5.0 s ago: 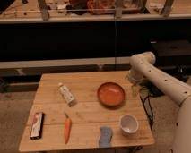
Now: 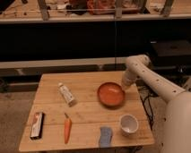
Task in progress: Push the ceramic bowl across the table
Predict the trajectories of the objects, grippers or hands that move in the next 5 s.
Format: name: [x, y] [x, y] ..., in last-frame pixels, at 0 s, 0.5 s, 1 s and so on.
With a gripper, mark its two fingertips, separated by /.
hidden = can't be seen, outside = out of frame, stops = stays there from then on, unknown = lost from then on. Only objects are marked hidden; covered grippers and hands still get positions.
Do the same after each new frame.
reddish-brown ceramic bowl: [111, 94] [112, 94] [113, 94] [113, 94] [114, 93] [115, 93] [116, 93] [116, 92] [117, 92] [118, 92] [119, 92]
robot's right gripper: [123, 89]/[122, 86] [122, 89]/[121, 86] [122, 89]/[120, 85] [122, 88]/[120, 85] [122, 88]/[120, 85] [121, 88]/[120, 84] [122, 89]/[119, 82] [123, 90]/[119, 80] stops

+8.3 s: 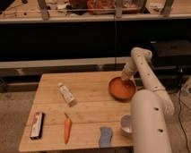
reddish-brown ceramic bowl: [122, 88] [122, 88] [122, 88] [122, 88] [122, 88] [121, 88] [120, 88] [118, 88] [112, 87] [99, 87] [89, 90]
robot's right gripper: [123, 79]/[122, 77] [122, 78]/[121, 76] [122, 78]/[121, 76] [122, 78]/[121, 76] [123, 78]/[122, 76] [121, 81]/[120, 79] [118, 82]/[116, 80] [111, 86]/[110, 84] [101, 86]/[100, 85] [89, 88]/[87, 86] [81, 96]/[79, 96]

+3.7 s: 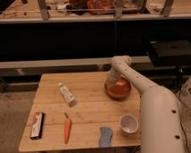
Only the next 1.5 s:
reddish-brown ceramic bowl: [118, 88] [107, 87] [94, 88] [88, 91]
robot's right gripper: [107, 86]/[106, 84] [96, 86]/[95, 85] [84, 92]/[82, 91] [81, 97]/[78, 97]

